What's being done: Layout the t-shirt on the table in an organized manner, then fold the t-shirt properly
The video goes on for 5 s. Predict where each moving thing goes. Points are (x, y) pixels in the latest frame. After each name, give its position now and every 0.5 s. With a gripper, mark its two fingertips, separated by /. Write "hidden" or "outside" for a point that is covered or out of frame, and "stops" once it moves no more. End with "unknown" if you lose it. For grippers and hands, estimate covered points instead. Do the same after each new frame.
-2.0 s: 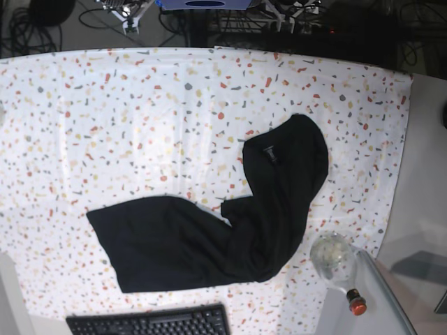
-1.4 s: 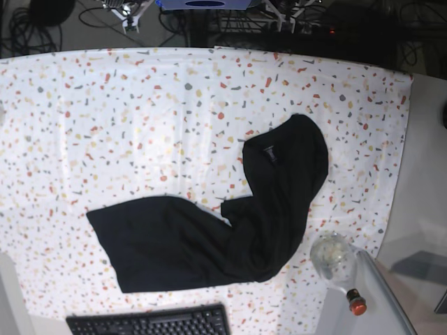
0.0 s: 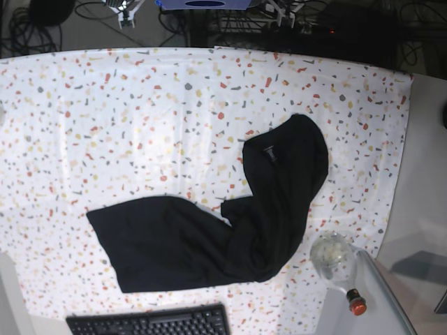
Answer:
robot's left gripper: (277, 1)/(277, 1) (277, 1)/(277, 1) (277, 1)/(277, 1) (277, 1)/(277, 1) (277, 1)/(277, 1) (277, 1)/(277, 1) (278, 1)/(278, 1) outside outside outside (358, 77)/(358, 77)
robot's right gripper: outside outside outside outside outside outside outside outside outside (72, 7)/(72, 7) (112, 96)/(112, 96)

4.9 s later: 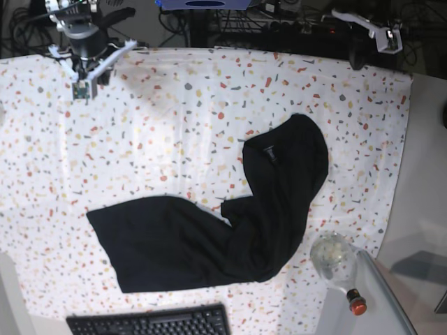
black t-shirt: (225, 220) (225, 220) (225, 220) (225, 220) (225, 220) (237, 214) (261, 196) (234, 204) (179, 216) (171, 216) (171, 216)
robot's left gripper: (358, 65)/(358, 65) (344, 113)/(334, 116) (330, 124)/(321, 128) (331, 132)/(323, 136) (325, 133)/(304, 141) (342, 140)/(340, 140) (437, 145)/(436, 145) (250, 240)/(248, 240) (108, 267)/(100, 264) (238, 247)/(215, 246) (359, 120)/(331, 125)
robot's right gripper: (103, 86)/(103, 86) (146, 184)/(117, 188) (190, 141)/(160, 154) (200, 127)/(170, 141) (200, 126)/(170, 140) (187, 125)/(159, 139) (197, 140)/(168, 153) (118, 149)/(89, 151) (62, 129)/(35, 125) (93, 156)/(65, 155) (118, 186)/(93, 184)

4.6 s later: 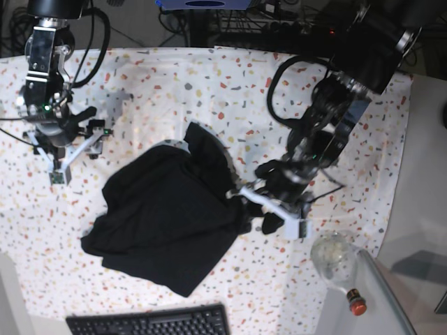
black t-shirt: (171, 216) (171, 216) (171, 215) (166, 211) (166, 211) (166, 211) (166, 211) (164, 211) (156, 207) stops
robot's left gripper: (262, 233)/(239, 233) (360, 114)/(331, 118) (326, 107)/(301, 111) (250, 158)/(220, 149) (196, 196)/(156, 172) (200, 192)/(163, 167) (208, 185)/(177, 164) (197, 202)/(195, 201) (189, 305)/(188, 304) (215, 330)/(175, 314) (215, 239)/(175, 223)
robot's right gripper: (94, 159)/(67, 157) (119, 189)/(94, 187) (121, 184)/(119, 184) (110, 166)/(109, 166) (109, 161)/(109, 161) (110, 161)/(109, 161) (110, 161)/(109, 161) (109, 155)/(108, 155) (99, 122)/(99, 122) (83, 134)/(82, 135) (81, 140)/(79, 140)

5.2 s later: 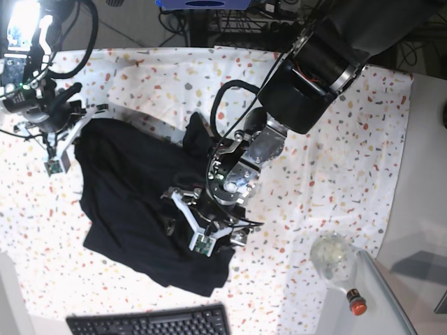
black t-shirt: (157, 204) (164, 198) (172, 191) (142, 207) (129, 214) (133, 211) (136, 209) (137, 209) (137, 207) (126, 182) (118, 173)
robot's left gripper: (214, 246)/(173, 231) (192, 232)/(190, 231) (232, 277)/(230, 277) (178, 332)/(176, 331) (210, 319)/(165, 300) (324, 207)/(277, 213) (358, 118)/(314, 119) (350, 113)/(306, 115) (350, 107)/(306, 109) (291, 126)/(247, 119) (209, 171)/(165, 159)
robot's right gripper: (80, 143)/(79, 144) (79, 142)/(78, 143) (76, 107)/(75, 107) (31, 156)/(30, 156) (31, 161)/(30, 161) (24, 183)/(24, 183) (30, 199)/(12, 194) (71, 155)/(51, 143) (77, 156)/(68, 150) (60, 108)/(60, 108) (31, 108)/(31, 108)

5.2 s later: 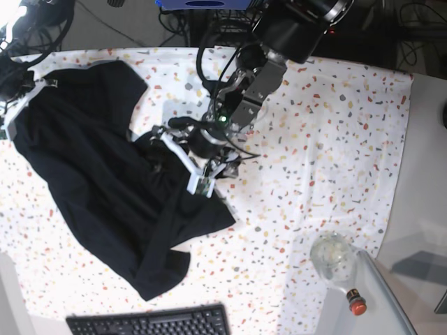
black t-shirt: (117, 172) (118, 174) (143, 195) (143, 208) (149, 206) (154, 205) (155, 205) (160, 201) (164, 199) (166, 198) (166, 194)
robot's left gripper: (201, 178)/(157, 167) (187, 194)/(186, 194) (242, 266)/(240, 266) (208, 249)/(196, 245) (267, 226)/(224, 236) (293, 162)/(254, 173) (259, 168)/(252, 171) (273, 156)/(272, 156) (284, 152)/(283, 153) stops
robot's right gripper: (31, 108)/(31, 108) (22, 109)/(21, 109) (13, 133)/(13, 134) (9, 146)/(9, 146) (16, 133)/(15, 133) (30, 138)/(30, 138) (30, 137)/(30, 137) (38, 180)/(19, 182) (44, 127)/(23, 124) (46, 136)/(29, 128) (47, 129)/(30, 122)

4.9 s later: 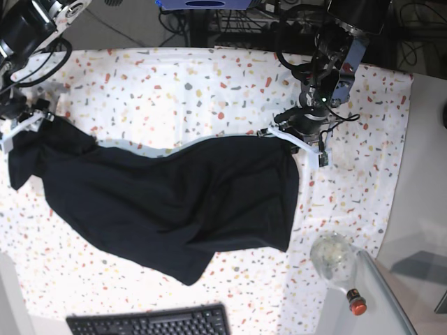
black t-shirt: (166, 197) (165, 178) (161, 167) (140, 199) (105, 269) (139, 234) (153, 188) (166, 174) stops
robot's left gripper: (287, 152)/(286, 152) (287, 151)/(286, 152) (306, 129)/(305, 129) (255, 243)/(254, 243) outside (269, 187)/(268, 187) (296, 122)/(295, 122) (304, 114)/(302, 114) stops
robot's right gripper: (46, 129)/(29, 122) (42, 127)/(39, 125) (21, 85)/(20, 85) (9, 217)/(9, 217) outside (10, 149)/(9, 149) (31, 96)/(30, 97) (42, 74)/(41, 74) (14, 148)/outside (34, 165)/(18, 155) (34, 154)/(29, 151)

